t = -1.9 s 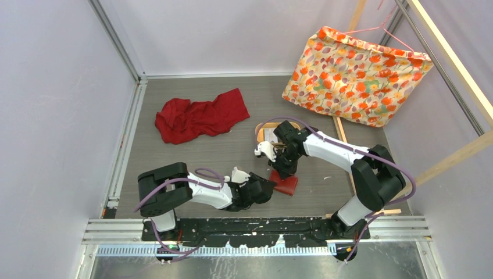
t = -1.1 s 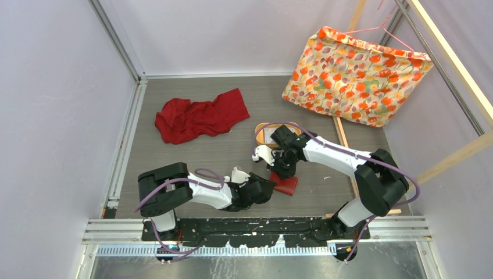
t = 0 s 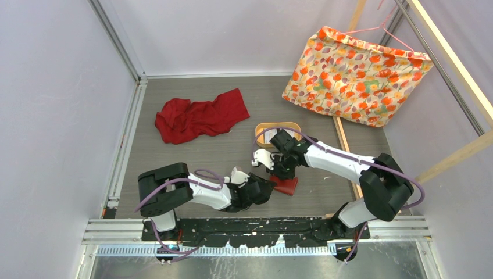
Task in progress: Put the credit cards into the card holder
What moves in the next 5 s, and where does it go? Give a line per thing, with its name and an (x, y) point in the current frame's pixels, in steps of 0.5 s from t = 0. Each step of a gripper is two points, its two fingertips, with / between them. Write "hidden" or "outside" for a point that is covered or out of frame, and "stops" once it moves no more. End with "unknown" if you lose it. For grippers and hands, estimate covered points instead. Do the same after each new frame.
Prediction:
robot's right gripper: (282, 181)/(282, 181) (280, 184)/(280, 184) (285, 197)/(285, 192) (287, 175)/(290, 168) (287, 173)/(290, 168) (287, 170)/(290, 165) (288, 165)/(291, 160) (290, 166)/(292, 163) (289, 167)/(290, 165) stops

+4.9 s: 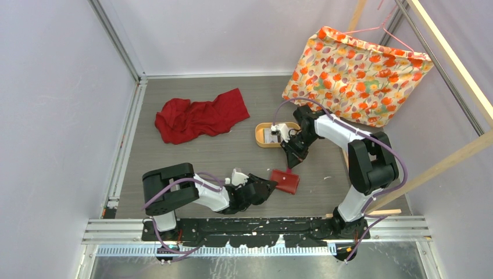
robot's right gripper: (290, 167)/(290, 167) (289, 174)/(289, 174) (286, 176)/(286, 176) stops

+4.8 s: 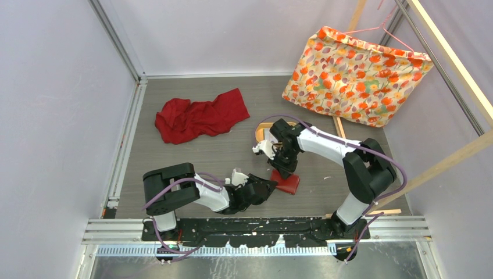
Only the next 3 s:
robot's left gripper: (275, 184)/(276, 182) (275, 184)/(276, 182) (275, 185)/(276, 182) (268, 186)/(273, 178) (244, 155)/(263, 159) (215, 118)/(232, 127) (208, 121)/(223, 131)
robot's right gripper: (284, 179)/(284, 179) (284, 179)/(284, 179) (284, 183)/(284, 183) (281, 185)/(284, 170) (298, 156)/(312, 140) (307, 121)/(328, 109) (320, 115)/(344, 105)

